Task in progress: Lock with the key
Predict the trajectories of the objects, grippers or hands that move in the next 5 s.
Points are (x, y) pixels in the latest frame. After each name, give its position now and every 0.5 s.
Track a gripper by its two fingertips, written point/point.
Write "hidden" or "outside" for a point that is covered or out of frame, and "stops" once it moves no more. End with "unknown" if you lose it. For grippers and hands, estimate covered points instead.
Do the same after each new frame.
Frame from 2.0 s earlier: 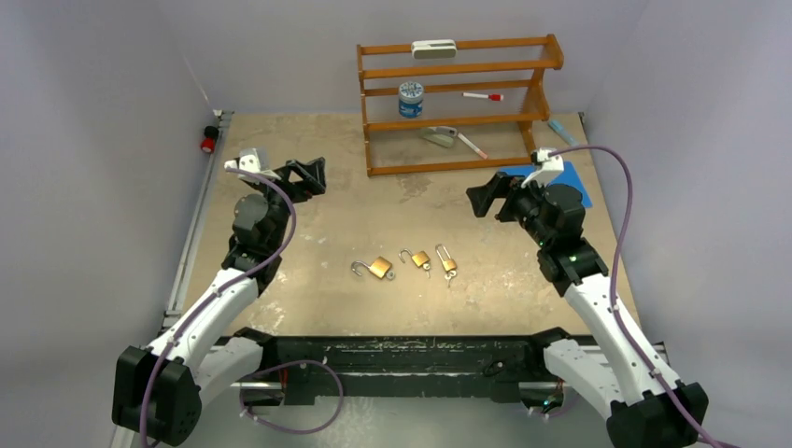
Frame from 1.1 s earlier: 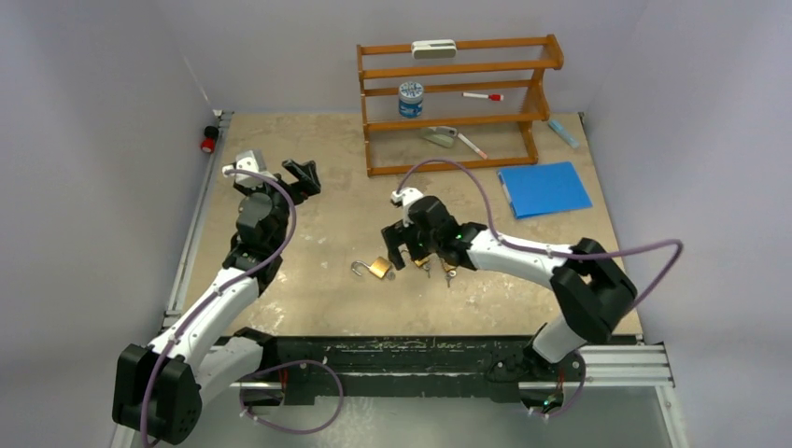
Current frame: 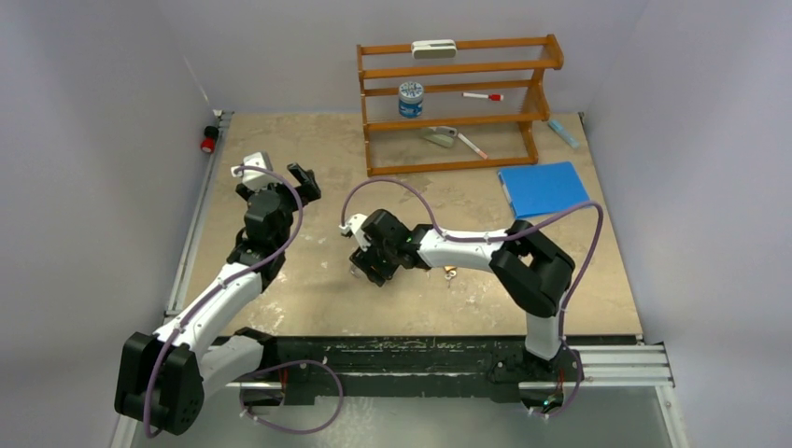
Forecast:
large brass padlock: (375, 267) (375, 272) (398, 237) (403, 235) (403, 238) (405, 238) (406, 238) (406, 239) (405, 238) (406, 233) (407, 225)
robot's left gripper: (274, 183)/(309, 171) (274, 184)/(309, 171) (314, 167)/(347, 174) (357, 186)/(374, 216) (363, 191)/(379, 214) (382, 211)/(392, 237) (381, 219)/(388, 238) (386, 220)/(390, 241) (392, 224)/(396, 247) (396, 235)/(396, 238) (399, 210)/(400, 213)
robot's right gripper: (371, 279)/(383, 262) (377, 278)/(387, 266) (397, 242)/(408, 232) (402, 240)/(412, 230) (402, 242)/(413, 232) (403, 242)/(413, 233) (405, 243)/(416, 232) (405, 244)/(415, 233) (403, 242)/(413, 232) (403, 246)/(412, 234) (401, 222)/(423, 198)

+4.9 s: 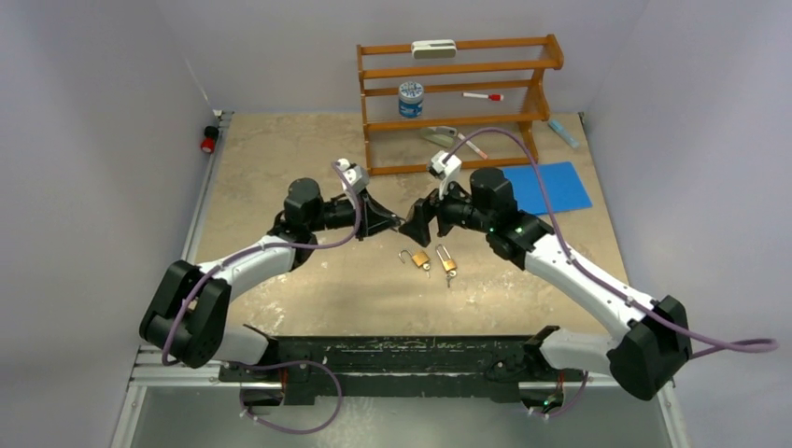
large brass padlock: (407, 226) (404, 214) (401, 207) (397, 205) (396, 195) (399, 184) (402, 175) (402, 173) (402, 172) (403, 176) (414, 199)
large padlock's silver key: hidden hidden (421, 212) (418, 208) (416, 198) (419, 187) (422, 181) hidden hidden hidden hidden
robot's left gripper: (399, 217)/(400, 220) (397, 194)/(398, 197) (396, 198)/(396, 201) (390, 197)/(390, 200) (387, 185)/(388, 188) (389, 169)/(390, 172) (394, 164)/(395, 167) (394, 162)/(395, 164) (394, 162)/(395, 164) (393, 161)/(394, 166) (375, 162)/(383, 187)
robot's right gripper: (399, 229)/(420, 206) (408, 227)/(429, 197) (396, 229)/(408, 196) (406, 216)/(412, 185) (407, 199)/(404, 173) (410, 202)/(407, 174) (405, 189)/(403, 166) (400, 187)/(398, 167) (396, 185)/(394, 170) (395, 180)/(394, 175) (414, 205)/(412, 201)

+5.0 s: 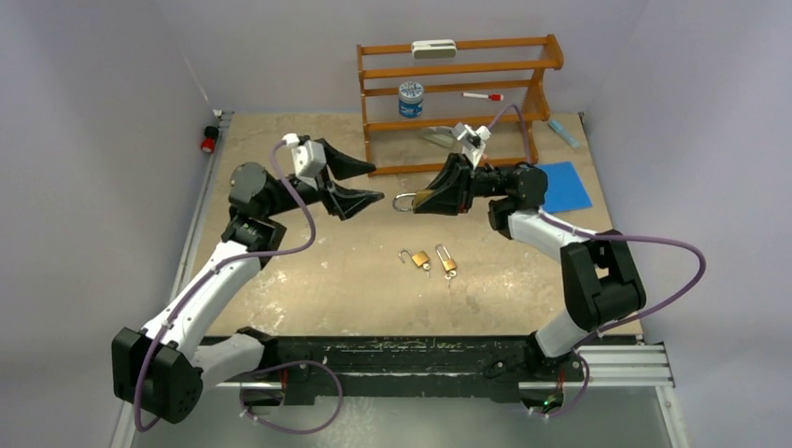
large brass padlock: (415, 200) (416, 200) (416, 203) (410, 208) (405, 210) stops
robot's left gripper: (375, 166)/(383, 191) (383, 209)/(380, 233) (384, 224)/(375, 246) (387, 207)/(378, 228) (392, 212)/(384, 228) (392, 213)/(385, 228) (389, 217)/(388, 220) stops
robot's right gripper: (414, 207)/(413, 203) (416, 208)/(414, 203) (416, 209)/(414, 205) (409, 214)/(407, 209) (403, 216)/(402, 211) (402, 217)/(401, 212) (400, 219)/(399, 214) (401, 219)/(399, 214) (399, 217)/(397, 210) (394, 218)/(393, 212) (392, 220)/(391, 214)

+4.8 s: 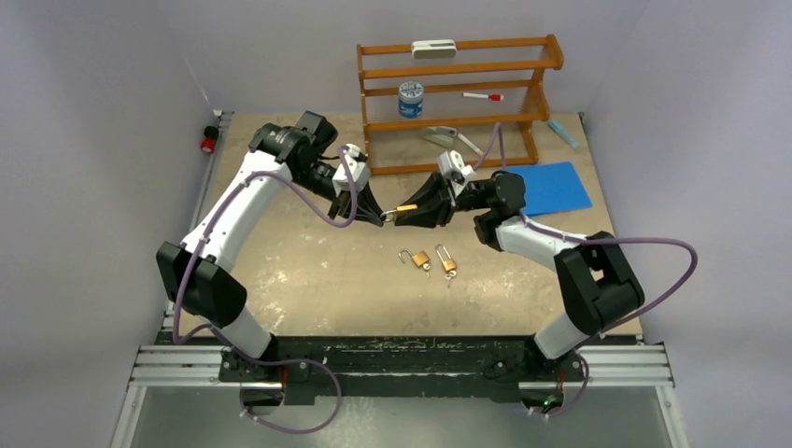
large brass padlock: (400, 212) (397, 213) (393, 215) (390, 221) (391, 220) (391, 217) (391, 217) (388, 213) (385, 201) (385, 191) (386, 193)
robot's left gripper: (388, 221)/(387, 223) (388, 223)/(387, 225) (384, 225)/(383, 227) (382, 234)/(380, 236) (385, 233)/(383, 235) (385, 232)/(384, 234) (386, 230)/(385, 233) (384, 231)/(383, 233) (371, 208)/(370, 211) (377, 195)/(376, 197) (376, 193)/(375, 195)
robot's right gripper: (393, 219)/(391, 213) (390, 222)/(388, 216) (384, 225)/(381, 219) (382, 232)/(379, 226) (383, 229)/(380, 223) (383, 228)/(380, 222) (382, 226)/(378, 219) (381, 226)/(377, 219) (371, 208)/(372, 201) (378, 198)/(381, 191) (378, 195)/(387, 176)

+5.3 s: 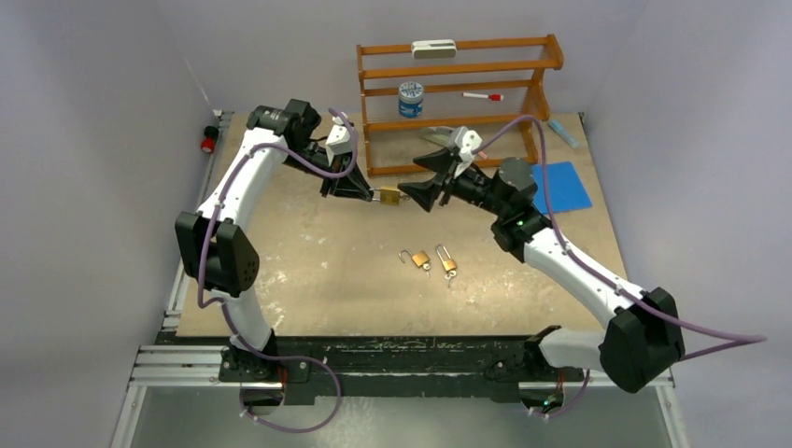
large brass padlock: (386, 197) (386, 199) (387, 191) (389, 177) (397, 149) (364, 145) (329, 161) (343, 216) stops
large padlock's silver key: (405, 197) (405, 200) (414, 197) (431, 191) (435, 186) (419, 184) (397, 182) (375, 189) (368, 213) (368, 228) (368, 229)
robot's left gripper: (375, 194)/(374, 196) (375, 197)/(374, 198) (375, 196)/(374, 198) (378, 180)/(377, 182) (386, 145)/(385, 147) (365, 140)/(367, 140) (326, 169)/(328, 169) (338, 218)/(340, 218) (346, 218)/(348, 218) (343, 218)/(351, 217) (328, 213)/(352, 209)
robot's right gripper: (398, 184)/(412, 160) (404, 202)/(410, 184) (401, 197)/(402, 195) (429, 193)/(429, 192) (442, 187)/(442, 186) (442, 185)/(443, 184) (399, 180)/(399, 180) (378, 188)/(379, 188) (369, 211)/(369, 211) (362, 215)/(372, 211) (360, 215)/(390, 207)

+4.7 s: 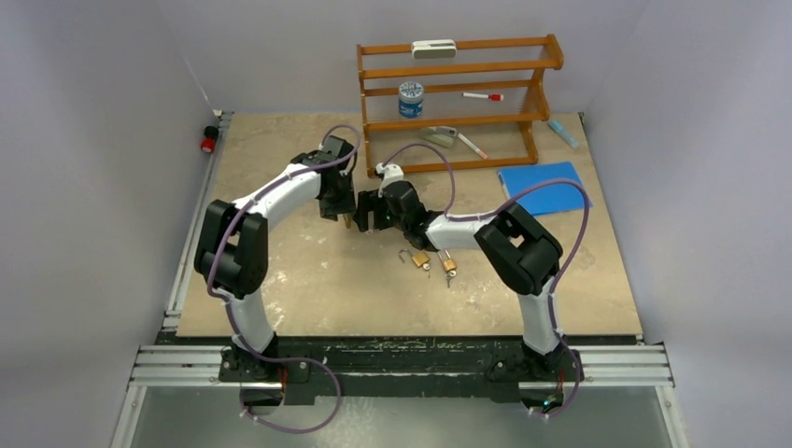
robot's left gripper: (337, 218)/(351, 216) (320, 197)/(349, 193) (301, 199)/(334, 193) (301, 215)/(333, 208) (300, 213)/(332, 204) (302, 212)/(334, 202) (303, 211)/(335, 201) (305, 216)/(336, 207) (304, 210)/(335, 202) stops
robot's right gripper: (356, 216)/(381, 209) (367, 199)/(399, 190) (400, 250)/(431, 237) (409, 265)/(428, 253) (410, 259)/(415, 256) stops

